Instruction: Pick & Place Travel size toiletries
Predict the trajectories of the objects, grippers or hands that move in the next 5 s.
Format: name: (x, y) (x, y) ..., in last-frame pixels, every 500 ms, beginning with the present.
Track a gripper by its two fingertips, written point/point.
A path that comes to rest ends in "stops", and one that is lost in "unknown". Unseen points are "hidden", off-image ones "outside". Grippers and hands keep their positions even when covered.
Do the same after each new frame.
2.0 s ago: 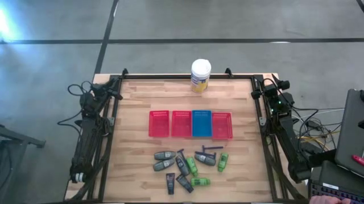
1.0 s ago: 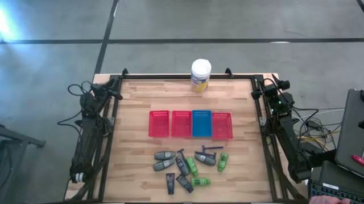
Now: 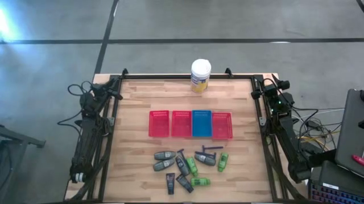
robot's right gripper: (258, 79)/(271, 74) (258, 79)/(271, 74) (258, 79)/(271, 74) (258, 79)/(271, 74) (258, 79)/(271, 74) (256, 77)/(266, 77) (249, 82)/(247, 84) (250, 81)/(247, 84) (249, 82)/(245, 86) (234, 89)/(235, 92) (228, 117)/(236, 119)

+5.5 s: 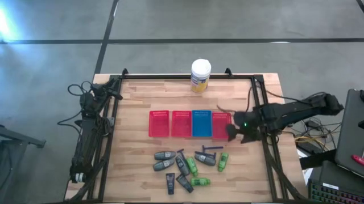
green bottle: (223, 162) (223, 162) (223, 162) (225, 152) (229, 137) (228, 126) (225, 126) stops
robot's right gripper: (228, 142)/(240, 144) (222, 159)/(235, 161) (216, 162)/(228, 164) (222, 162)/(227, 163) (226, 141)/(231, 141) (224, 125)/(228, 125) (219, 127)/(226, 126) (213, 139)/(217, 131) (213, 167)/(213, 157) (209, 185)/(206, 172) (204, 190)/(204, 176)

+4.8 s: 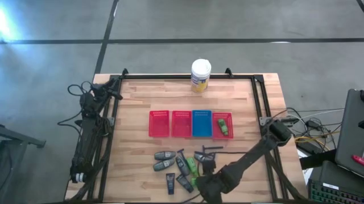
green bottle: (200, 182) (200, 182) hidden hidden (221, 139) (220, 130) stops
robot's left gripper: (115, 80)/(119, 81) (115, 80)/(119, 81) (115, 80)/(119, 81) (115, 80)/(119, 81) (115, 80)/(119, 81) (115, 80)/(119, 81) (115, 80)/(119, 81) (114, 80)/(118, 80) (119, 80)/(118, 78) (132, 91)/(134, 91) (146, 117)/(147, 122)
robot's right gripper: (205, 191)/(203, 176) (203, 190)/(203, 178) (202, 186)/(201, 177) (204, 184)/(204, 179) (217, 147)/(223, 147) (216, 129)/(221, 129) (217, 127)/(224, 128) (209, 124)/(221, 124) (209, 123)/(222, 123) (209, 127)/(221, 126) (207, 129)/(220, 128)

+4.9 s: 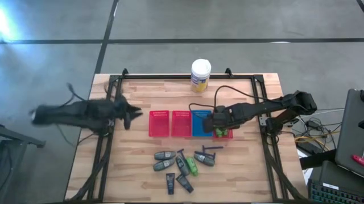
gray roll-on deodorant: (165, 155) (165, 155) (165, 155) (165, 155) (165, 155) (166, 156) (167, 156) (169, 156) (170, 156) (169, 149) (166, 139)
robot's left gripper: (144, 112)/(145, 116) (143, 114)/(147, 119) (150, 119)/(153, 125) (162, 133)/(162, 139) (157, 145)/(156, 154) (161, 151)/(160, 161) (162, 153)/(161, 163) (165, 152)/(165, 162) (166, 153)/(166, 163) (163, 150)/(164, 158) (157, 125)/(163, 127)
robot's right gripper: (207, 128)/(220, 127) (207, 134)/(220, 132) (208, 137)/(220, 134) (208, 137)/(220, 133) (208, 137)/(220, 132) (208, 136)/(220, 131) (208, 136)/(220, 131) (208, 136)/(220, 131) (208, 135)/(219, 130) (208, 133)/(220, 129) (209, 129)/(221, 126)

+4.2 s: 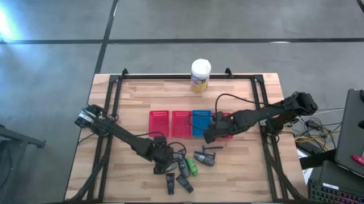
gray roll-on deodorant: (171, 156) (168, 145) (164, 134) (161, 124) stops
gray roll-on deodorant: (167, 168) (166, 168) (166, 169) (166, 169) (166, 169) (166, 169) (167, 167) (167, 162) (167, 157) (166, 136) (164, 120)
robot's left gripper: (166, 153)/(166, 162) (162, 141)/(165, 148) (158, 126)/(164, 127) (156, 123)/(165, 124) (158, 148)/(157, 159) (160, 158)/(160, 170) (164, 164)/(165, 176) (163, 164)/(165, 176) (160, 163)/(162, 172) (161, 127)/(168, 129) (154, 124)/(162, 125)
robot's right gripper: (208, 135)/(219, 130) (209, 131)/(221, 127) (209, 128)/(221, 125) (209, 128)/(221, 125) (209, 128)/(221, 125) (210, 131)/(222, 127) (215, 136)/(225, 129) (218, 139)/(227, 130) (220, 138)/(228, 128) (222, 126)/(231, 118) (223, 126)/(233, 118)

